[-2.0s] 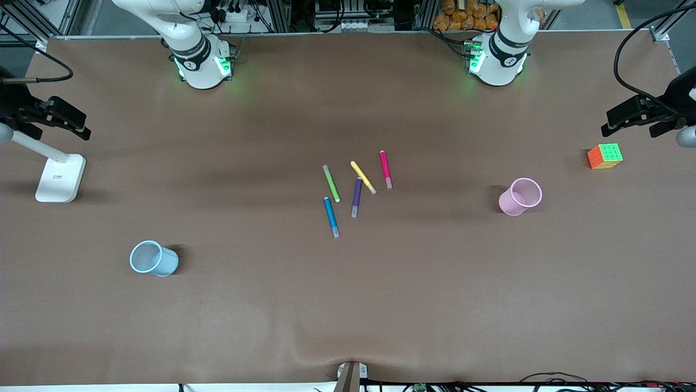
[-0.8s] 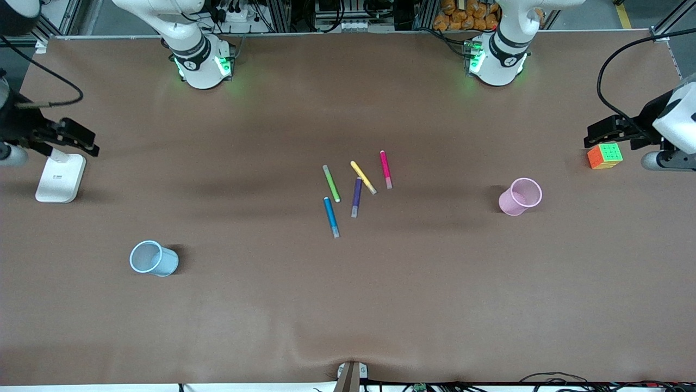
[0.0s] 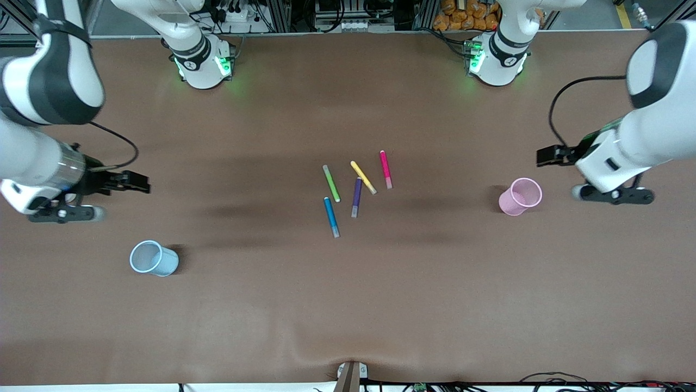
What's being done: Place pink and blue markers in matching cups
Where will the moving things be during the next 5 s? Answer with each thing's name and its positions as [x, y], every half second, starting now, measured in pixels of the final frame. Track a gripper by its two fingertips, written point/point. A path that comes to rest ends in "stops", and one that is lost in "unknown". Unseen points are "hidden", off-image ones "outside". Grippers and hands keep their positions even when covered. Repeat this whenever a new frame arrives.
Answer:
blue marker: [332, 217] [332, 217] [332, 217] [332, 217] [332, 217] [332, 217] [332, 217] [332, 217] [331, 217] [323, 223] [313, 229]
robot's left gripper: [541, 165]/[582, 167] [516, 173]/[555, 175] [512, 176]/[551, 178] [502, 179]/[540, 181] [487, 183]/[525, 184] [476, 187]/[512, 187] [465, 188]/[500, 189] [462, 190]/[497, 190] [460, 193]/[491, 193] [455, 191]/[481, 192] [436, 195]/[461, 194]
robot's right gripper: [111, 191]/[147, 189] [166, 201]/[201, 194] [245, 209]/[278, 199] [284, 214]/[313, 202] [305, 218]/[332, 207] [307, 222]/[334, 209] [310, 223]/[336, 212] [316, 223]/[342, 212] [322, 224]/[335, 218] [326, 224]/[331, 222] [308, 232]/[313, 230]

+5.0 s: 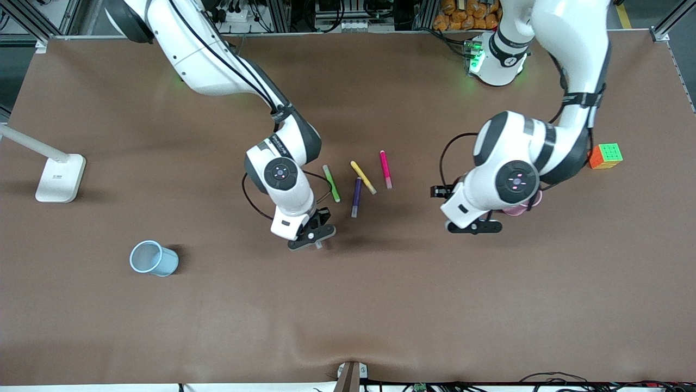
blue marker: [315, 229] [269, 233] [223, 237] [182, 238] [152, 240] [139, 245] [139, 251] [145, 253] stops
robot's left gripper: [438, 195]/[463, 194] [404, 194]/[427, 192] [388, 190]/[408, 187] [384, 188]/[401, 185] [384, 186]/[397, 183] [386, 186]/[394, 184] [388, 189]/[393, 188] [428, 201]/[433, 200] [480, 211]/[486, 210] [518, 211]/[524, 209] [539, 204]/[545, 201]
robot's right gripper: [310, 232]/[315, 230] [276, 233]/[281, 229] [214, 233]/[219, 229] [172, 235]/[176, 230] [141, 236]/[145, 231] [123, 242]/[127, 237] [126, 251]/[130, 246] [131, 253]/[135, 248] [133, 256]/[137, 251] [130, 261]/[142, 247] [123, 270]/[139, 253]

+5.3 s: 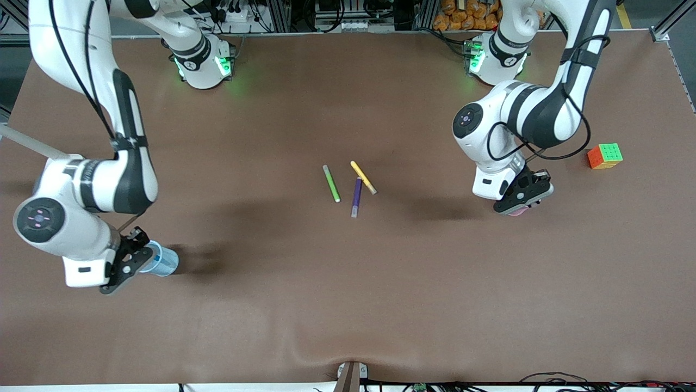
robot's left gripper: [532, 204]/[538, 201] [530, 211]/[535, 208] [528, 214]/[533, 211] [520, 217]/[537, 207] [516, 225]/[547, 208] [530, 235]/[567, 221] [533, 235]/[572, 225] [528, 211]/[567, 205] [537, 176]/[577, 171] [556, 146]/[598, 140] [583, 136]/[626, 131]
robot's right gripper: [122, 268]/[142, 251] [98, 245]/[133, 227] [83, 207]/[124, 199] [33, 175]/[77, 174] [27, 172]/[70, 174] [22, 168]/[66, 170] stops

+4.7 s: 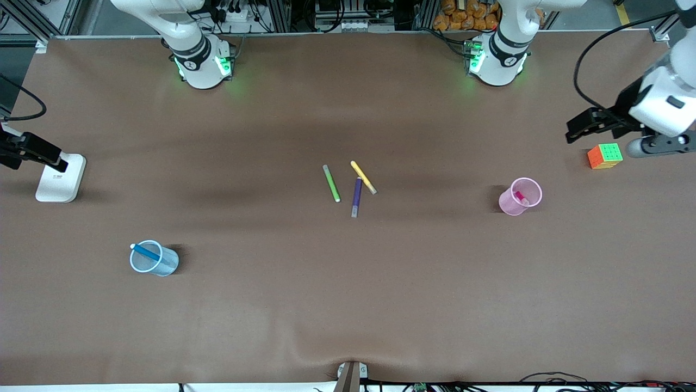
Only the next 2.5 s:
robot's left gripper: [571, 142]/[614, 136] [586, 131]/[630, 128] [594, 125]/[639, 123] [597, 126]/[642, 123] [612, 124]/[657, 120] [607, 116]/[653, 113]
robot's right gripper: [22, 166]/[65, 168] [22, 166]/[65, 168] [25, 143]/[67, 145] [28, 142]/[70, 144] [22, 141]/[65, 143] [23, 140]/[66, 141]

